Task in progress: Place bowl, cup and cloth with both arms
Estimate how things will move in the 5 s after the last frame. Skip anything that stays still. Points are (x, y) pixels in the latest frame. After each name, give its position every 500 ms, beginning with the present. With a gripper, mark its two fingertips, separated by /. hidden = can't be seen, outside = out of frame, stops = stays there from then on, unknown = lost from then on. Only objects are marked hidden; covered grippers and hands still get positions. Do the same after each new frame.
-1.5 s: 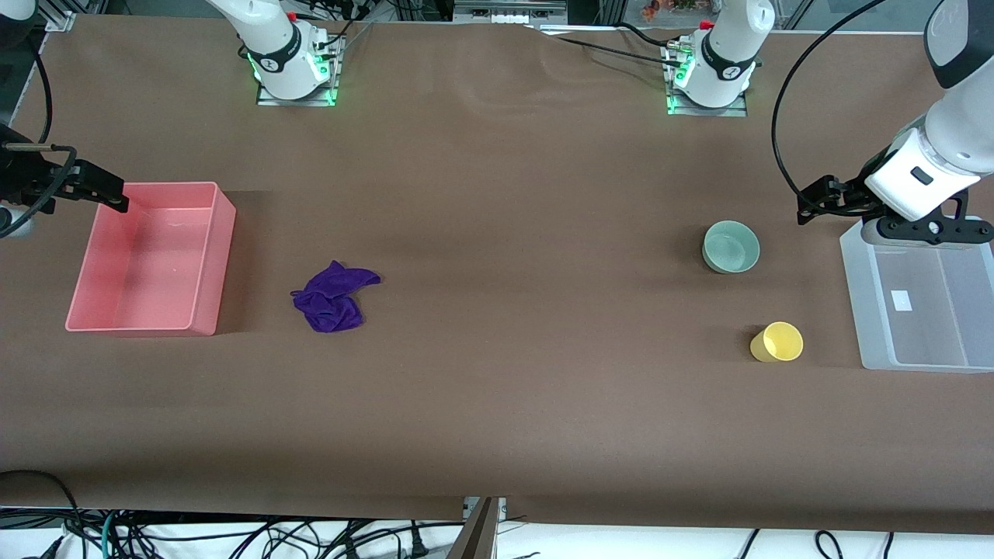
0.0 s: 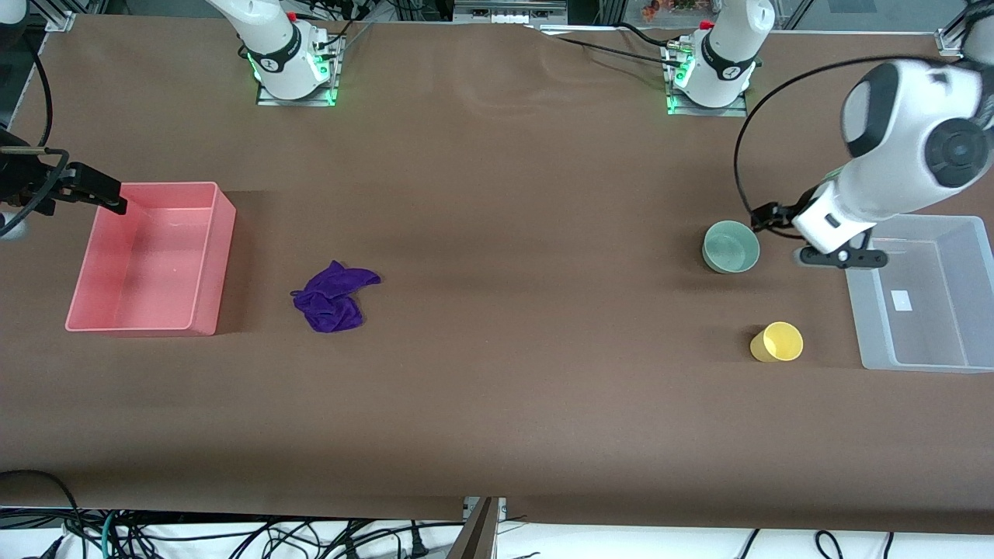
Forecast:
green bowl: (730, 247) (730, 248) (730, 249) (739, 256) (804, 250) (920, 260) (921, 282) (919, 292) (918, 293) hidden hidden
purple cloth: (334, 297) (334, 297) (334, 297) (334, 297) (337, 298) (322, 299) (209, 274) (152, 258) (165, 268) (177, 275) (177, 275)
robot's left gripper: (757, 227)/(806, 229) (746, 255)/(787, 259) (743, 260)/(764, 262) (754, 263)/(756, 264) (827, 261)/(828, 262) (956, 278)/(957, 279) (951, 306)/(952, 306) (942, 297)/(964, 310) (908, 304)/(950, 337) (790, 327)/(828, 351) (779, 337)/(796, 347)
robot's right gripper: (56, 209)/(121, 208) (110, 231)/(169, 228) (238, 292)/(284, 283) (295, 298)/(334, 289) (312, 299)/(339, 293) (313, 300)/(321, 299) (195, 273)/(204, 270) (114, 249)/(122, 246) (127, 259)/(146, 251) (120, 272)/(166, 253) (105, 233)/(167, 215)

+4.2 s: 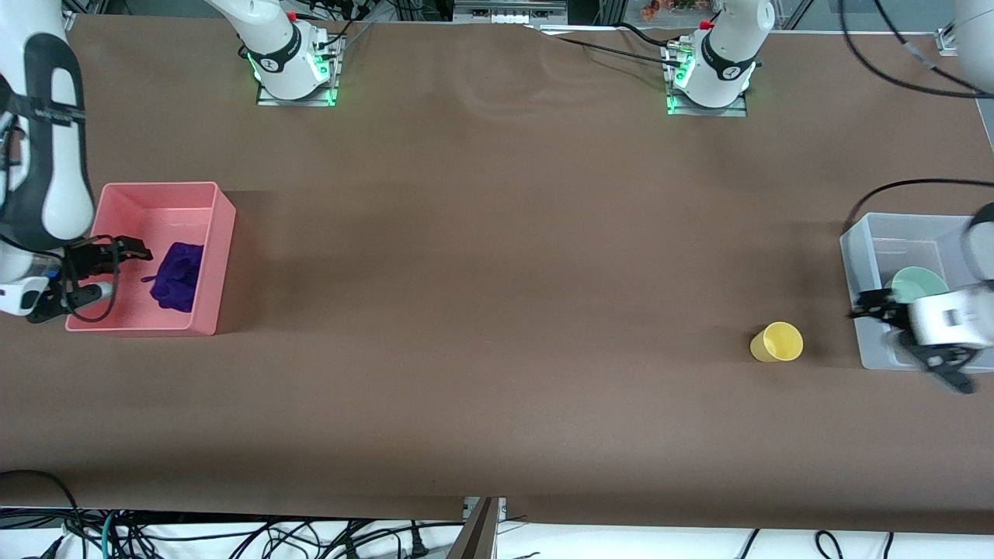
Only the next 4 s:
yellow cup: (777, 342) (777, 340) (777, 338) (835, 314) (940, 271) (920, 284) stops
robot's left gripper: (852, 314)/(893, 345) (785, 331)/(820, 353) (783, 340)/(791, 345) (839, 325)/(840, 326) (964, 281)/(965, 282) (945, 286)/(950, 290) (942, 281)/(979, 307) (879, 262)/(932, 283) (851, 235)/(914, 246)
robot's right gripper: (119, 268)/(149, 256) (145, 261)/(194, 243) (61, 217)/(127, 202) (52, 208)/(121, 197) (61, 211)/(128, 203) stops

